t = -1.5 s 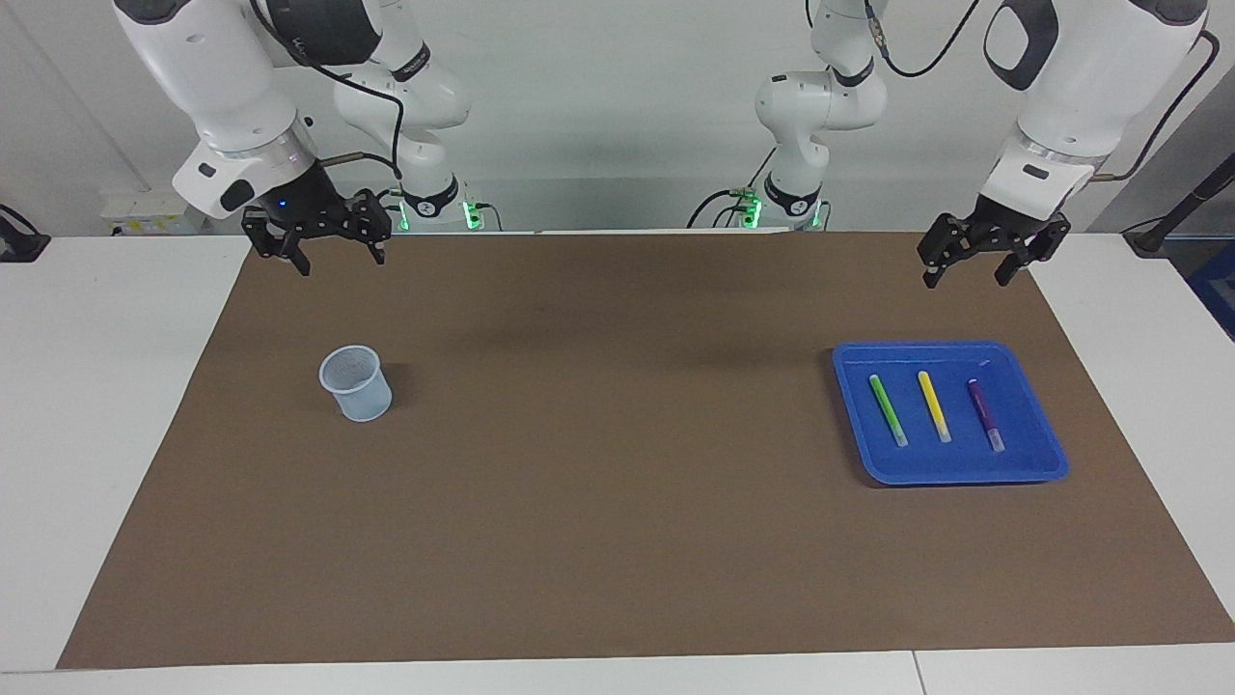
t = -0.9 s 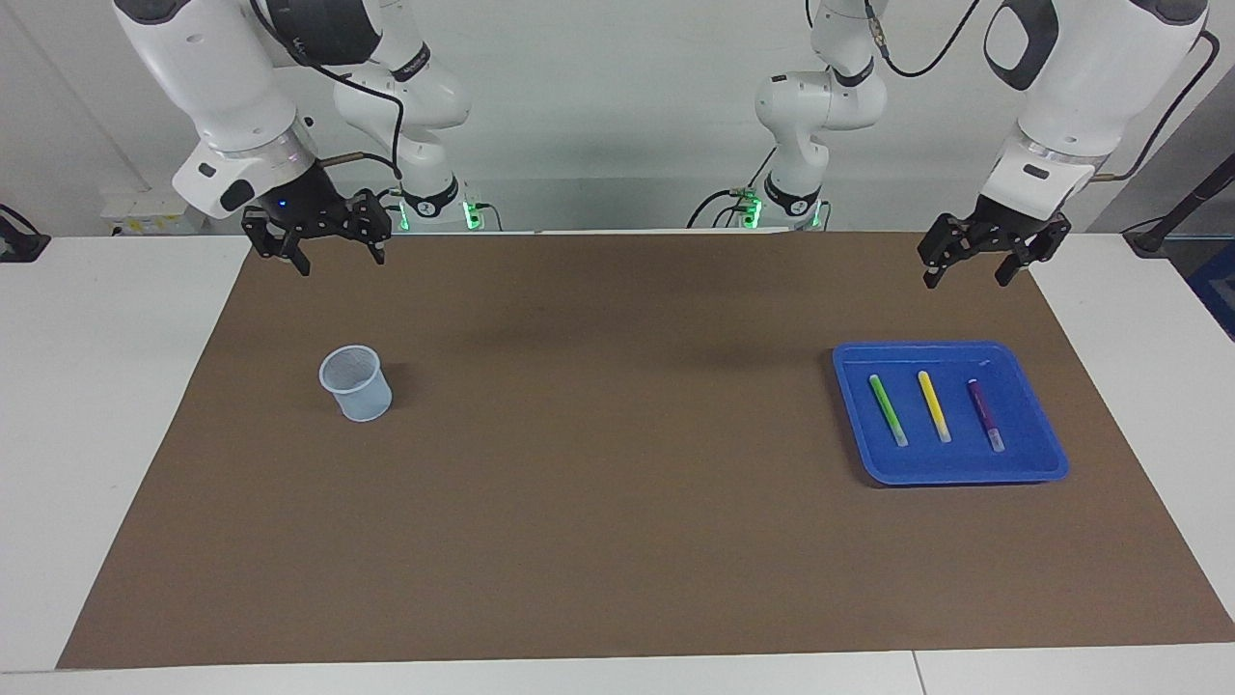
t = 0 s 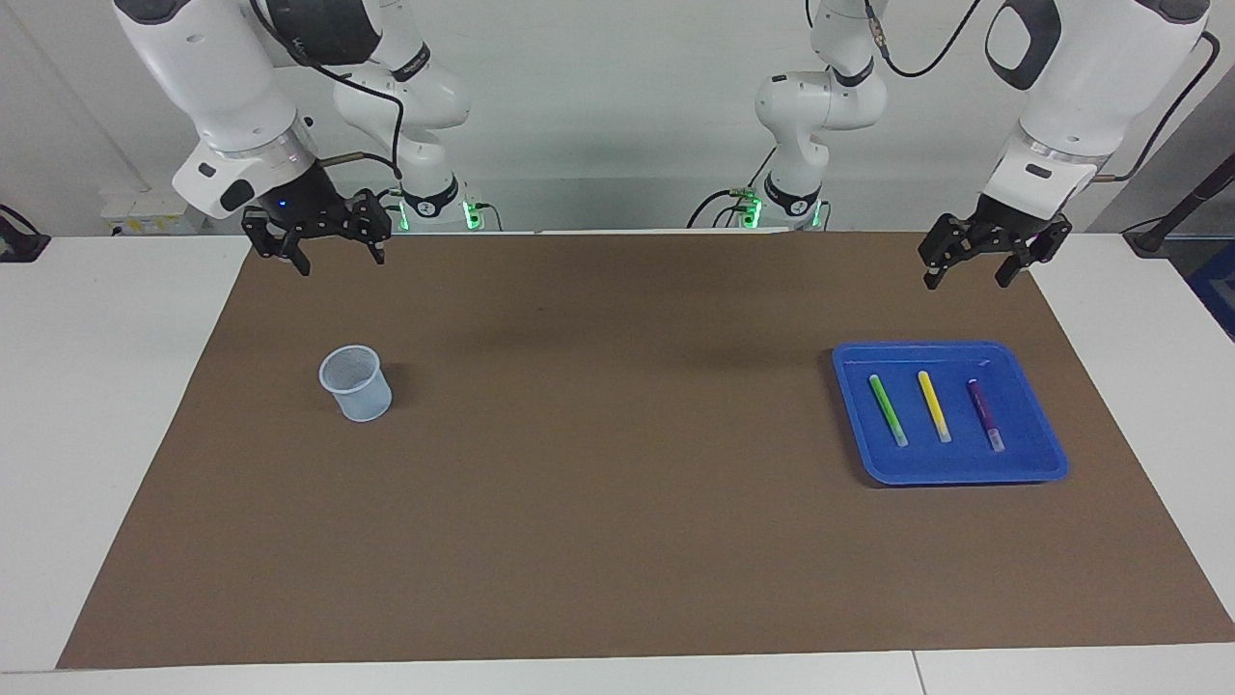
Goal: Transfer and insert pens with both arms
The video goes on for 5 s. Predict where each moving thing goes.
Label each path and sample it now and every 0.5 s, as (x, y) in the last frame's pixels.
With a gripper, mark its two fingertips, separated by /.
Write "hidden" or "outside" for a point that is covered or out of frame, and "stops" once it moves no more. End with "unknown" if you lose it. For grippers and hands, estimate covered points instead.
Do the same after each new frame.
robot's left gripper: (935, 283)/(1001, 281) (936, 285)/(1002, 283) (933, 286)/(999, 283) (935, 287)/(1001, 284) (935, 294)/(999, 290) (925, 303)/(986, 300) (918, 315)/(979, 311) (915, 338)/(973, 334) (909, 372)/(965, 368) (911, 397)/(965, 391) (906, 425)/(957, 418)

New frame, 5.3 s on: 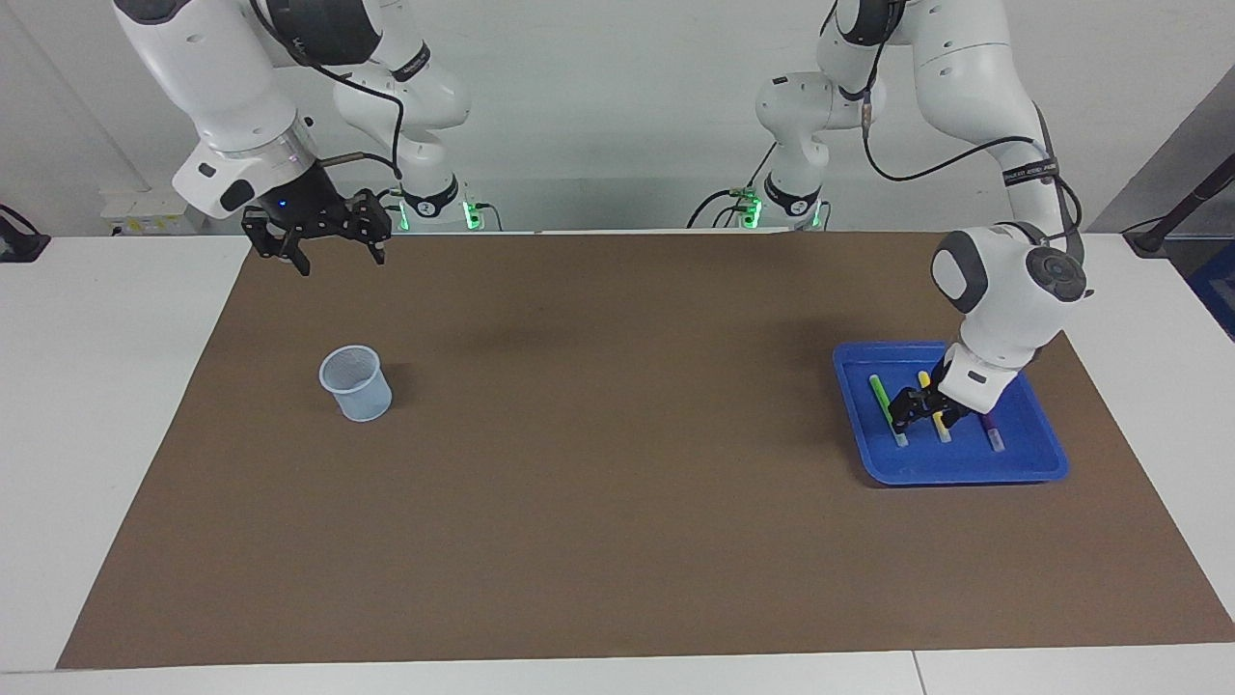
robot's left gripper: (900, 431)/(945, 425) (891, 434)/(936, 428) (890, 439)/(934, 434) (886, 439)/(925, 434) (886, 439)/(920, 436) (893, 439)/(913, 436) (898, 437)/(907, 436) (898, 437)/(906, 436) (894, 432)/(903, 431) (911, 430)/(920, 427) (922, 415)/(928, 410)

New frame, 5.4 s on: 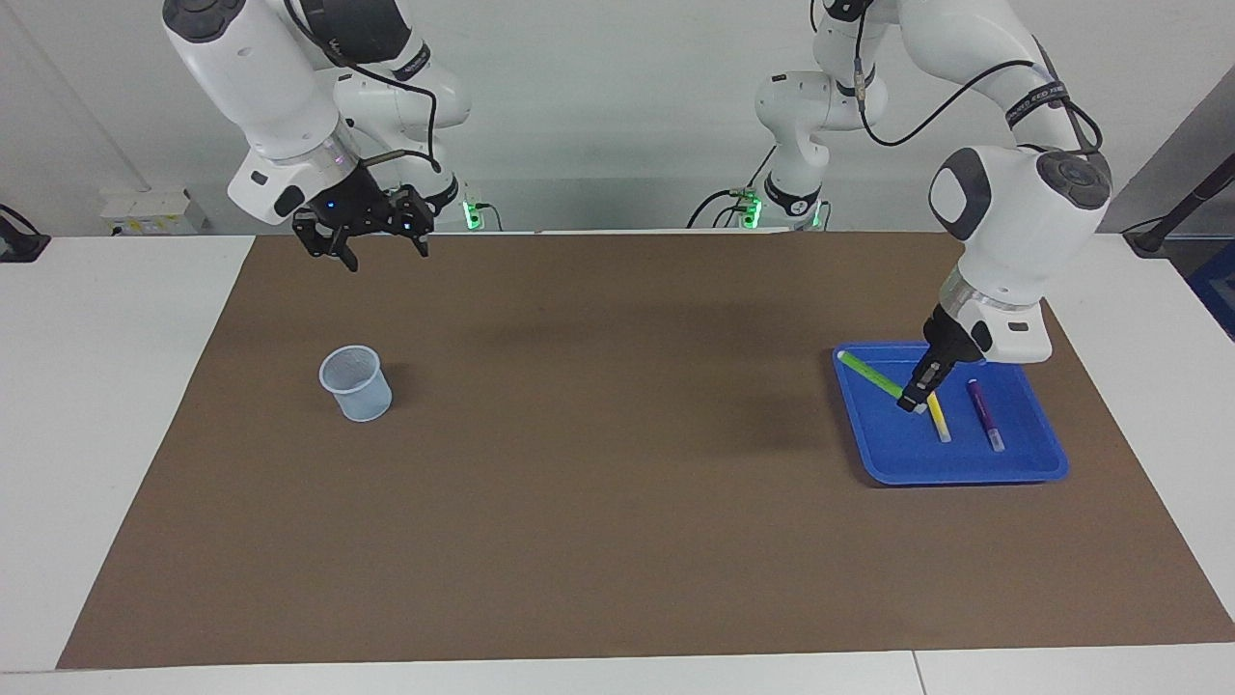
green pen: (880, 380) (844, 369) (810, 342) (774, 317) (744, 303) (733, 299) stops
robot's left gripper: (908, 407)/(912, 400) (872, 394)/(873, 386) (849, 355)/(849, 347) (807, 327)/(805, 319) (780, 315)/(778, 307) (770, 312)/(769, 305) stops
robot's right gripper: (359, 266)/(423, 253) (411, 283)/(468, 269) (492, 280)/(539, 273) (535, 280)/(568, 275) (612, 278)/(643, 279) (641, 289)/(664, 295) (674, 274)/(699, 279) (677, 285)/(699, 290) (688, 282)/(708, 286) stops

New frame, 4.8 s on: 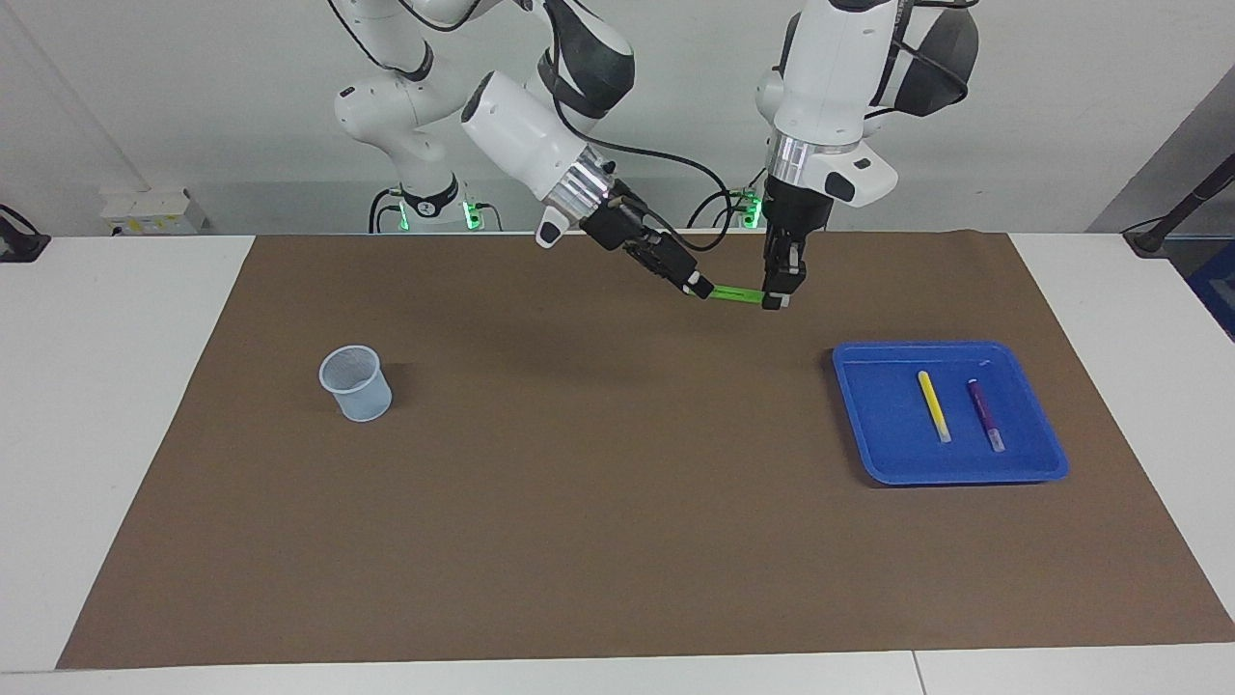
green pen: (737, 295) (735, 293) (735, 293) (735, 293) (735, 295) (714, 300) (678, 309) (591, 326) (476, 336) (385, 335) (357, 345)
robot's left gripper: (773, 307)/(771, 299) (772, 306)/(770, 298) (773, 305)/(771, 297) (773, 305)/(771, 297) (772, 307)/(768, 290) (774, 306)/(767, 279) (774, 308)/(773, 278) (800, 312)/(819, 288) (850, 307)/(881, 295) (890, 305)/(925, 299) (910, 328)/(945, 325)
robot's right gripper: (694, 290)/(710, 293) (700, 291)/(709, 293) (703, 291)/(709, 292) (704, 290)/(709, 291) (705, 290)/(709, 291) (705, 291)/(710, 292) (668, 307)/(676, 306) (583, 329)/(594, 326) (471, 338)/(482, 334) (384, 340)/(396, 335) (354, 346)/(365, 340)

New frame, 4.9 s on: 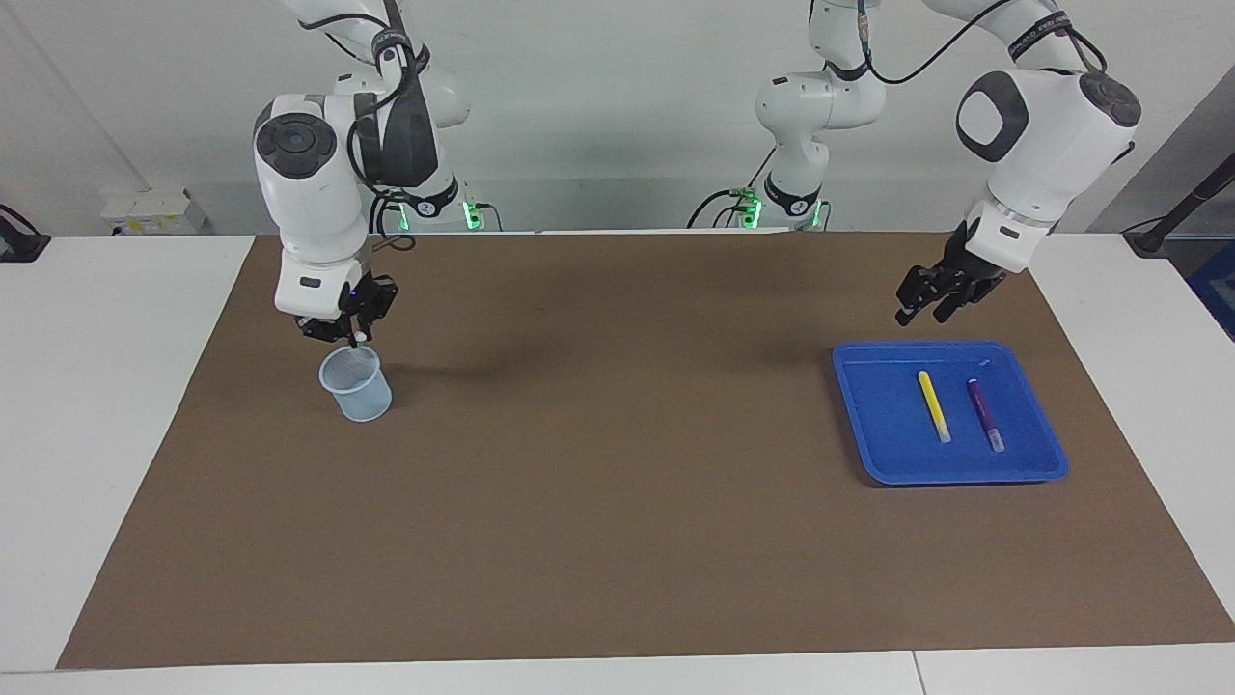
green pen: (357, 342) (355, 358) (359, 375) stops
robot's left gripper: (904, 322)/(939, 318) (926, 363)/(960, 360) (935, 397)/(965, 394) (939, 412)/(975, 410) (945, 427)/(981, 425) (947, 432)/(983, 430) (941, 437)/(976, 436) (939, 438)/(974, 437) (945, 438)/(969, 438) stops
robot's right gripper: (354, 344)/(366, 338) (352, 362)/(363, 356) (352, 372)/(365, 365) (322, 370)/(373, 345) (350, 361)/(407, 333) (419, 343)/(478, 323) (479, 328)/(536, 317) (519, 317)/(570, 312) (541, 311)/(589, 309) (553, 308)/(600, 308) (555, 309)/(602, 308)

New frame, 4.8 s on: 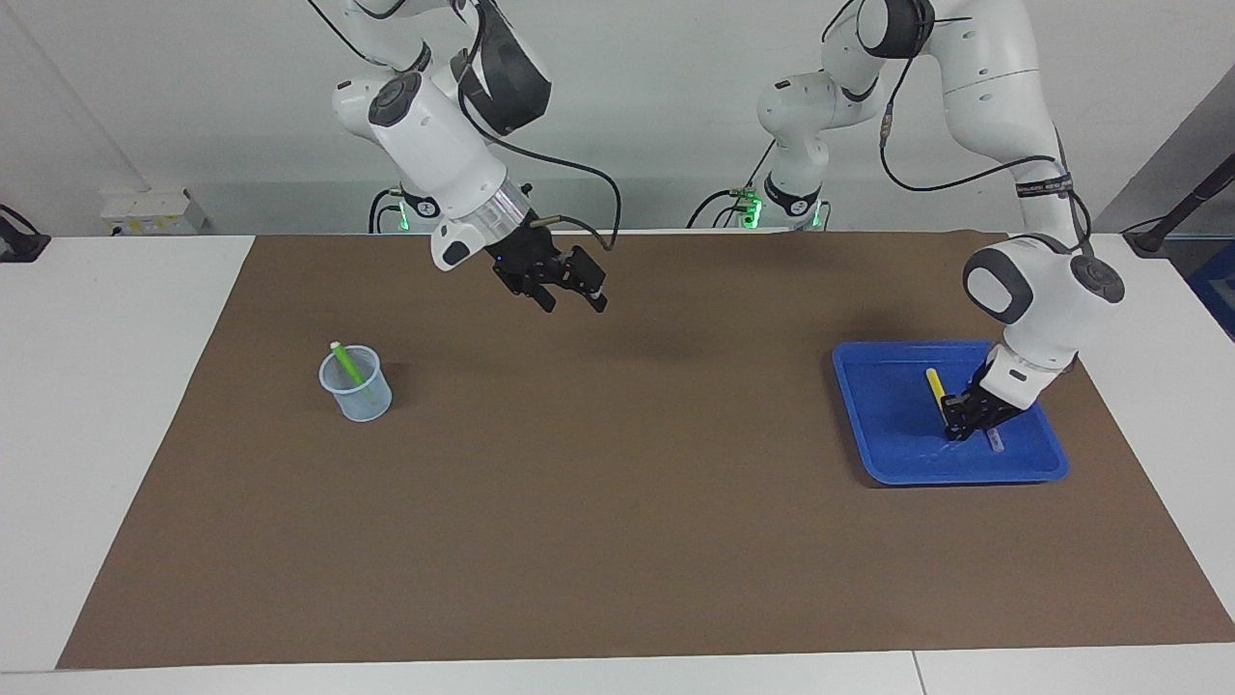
yellow pen: (944, 404) (946, 393) (949, 377) (941, 362) (932, 345) (911, 321) (869, 312) (824, 305) (790, 296) (776, 292) (774, 291)
robot's left gripper: (954, 438)/(962, 438) (955, 428)/(962, 428) (962, 413)/(969, 412) (959, 397)/(965, 394) (968, 378)/(972, 373) (960, 340)/(961, 334) (914, 331)/(912, 323) (868, 318)/(865, 310) (834, 306)/(830, 299) (819, 302)/(816, 294) (817, 301)/(814, 294)
robot's right gripper: (555, 308)/(602, 308) (555, 309)/(602, 308) (560, 308)/(605, 307) (566, 307)/(611, 307) (568, 307)/(613, 307) (574, 304)/(617, 305) (598, 298)/(638, 297) (633, 291)/(672, 287) (676, 274)/(713, 267) (698, 277)/(736, 269) (717, 287)/(750, 281)

